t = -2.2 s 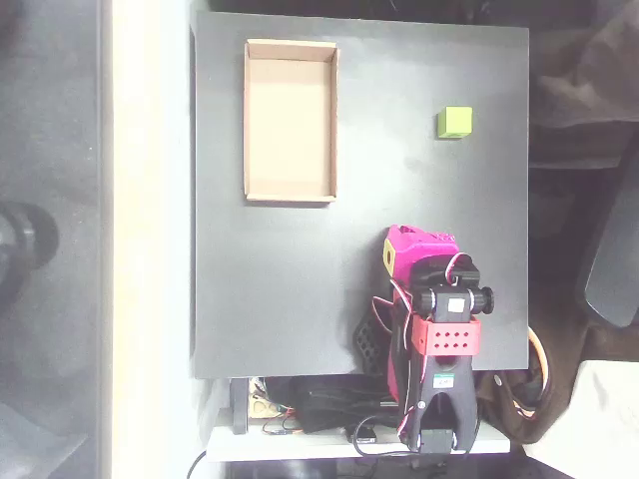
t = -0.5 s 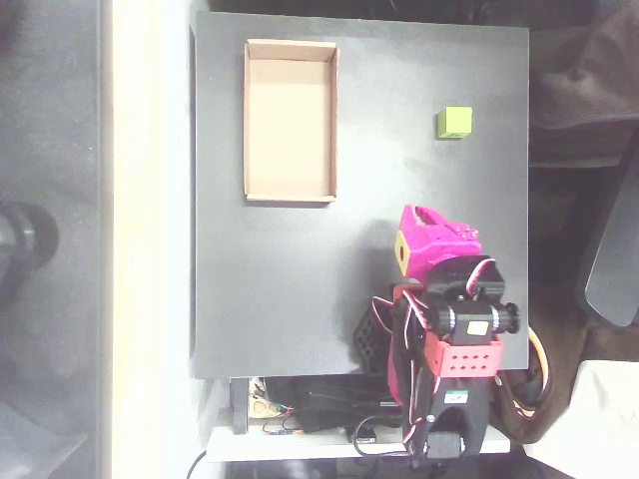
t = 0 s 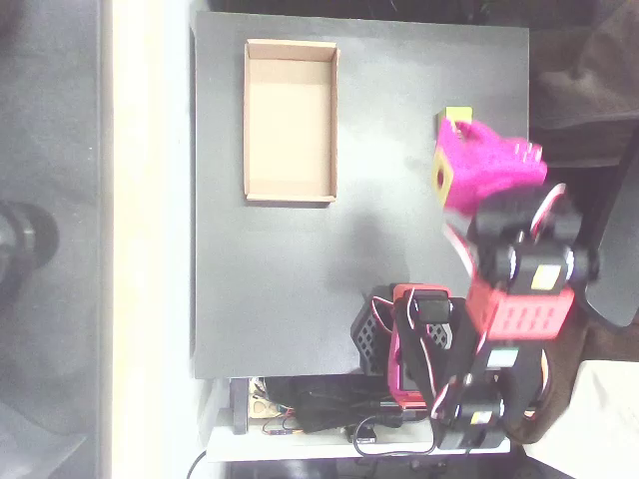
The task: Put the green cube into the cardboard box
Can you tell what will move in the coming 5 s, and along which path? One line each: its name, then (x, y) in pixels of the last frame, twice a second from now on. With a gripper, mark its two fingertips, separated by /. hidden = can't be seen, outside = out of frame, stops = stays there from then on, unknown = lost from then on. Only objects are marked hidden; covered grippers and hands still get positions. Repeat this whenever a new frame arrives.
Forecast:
green cube: (454, 122) (454, 122) (454, 122) (454, 122) (454, 122) (454, 122) (454, 122) (454, 122) (453, 123) (451, 122) (470, 97)
gripper: (451, 117)/(451, 117) (460, 67)/(460, 67) (459, 87)/(470, 90) (457, 104)/(495, 116) (458, 92)/(494, 105) (446, 105)/(482, 116) (434, 106)/(470, 116) (434, 115)/(469, 125) (432, 120)/(467, 130) (436, 120)/(453, 125) (463, 83)/(483, 89)

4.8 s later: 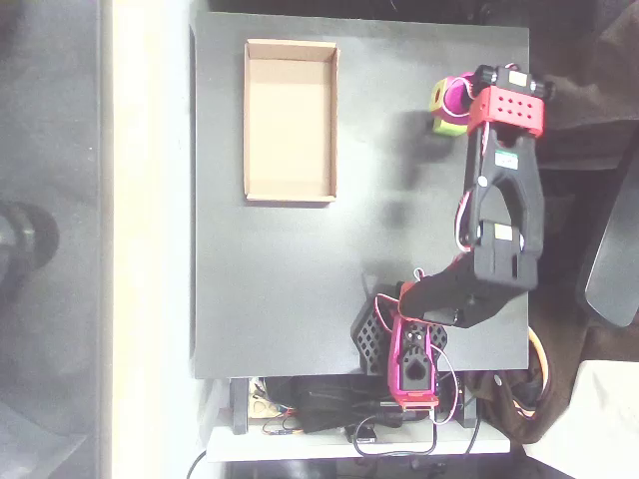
green cube: (452, 120) (496, 64) (453, 50) (330, 73) (277, 95) hidden hidden hidden (289, 148) stops
gripper: (442, 109)/(460, 115) (493, 51)/(516, 58) (438, 29)/(467, 30) (278, 82)/(304, 67) (259, 106)/(280, 93) (272, 142)/(289, 132) (276, 150)/(292, 140) (276, 150)/(302, 134) (276, 119)/(306, 103) (361, 47)/(401, 40) (476, 29)/(523, 34)

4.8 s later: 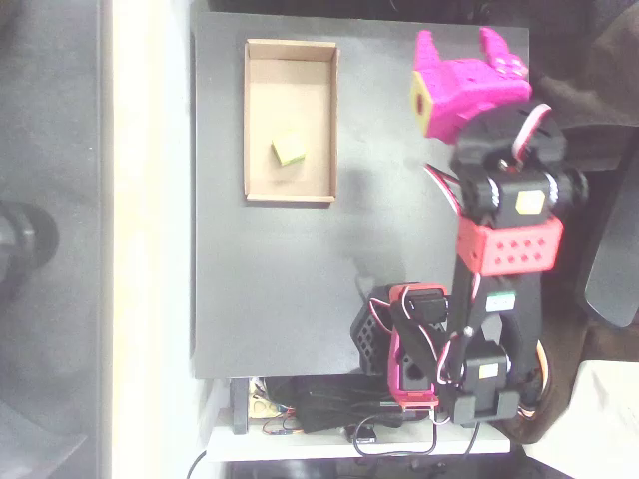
gripper: (431, 30)/(476, 30) (504, 35)/(529, 39) (471, 115)/(475, 116) (426, 178)/(429, 179) (406, 214)/(409, 215) (403, 224)/(406, 224) (403, 225)/(406, 225) (404, 224)/(407, 224) (403, 230)/(406, 230) stops

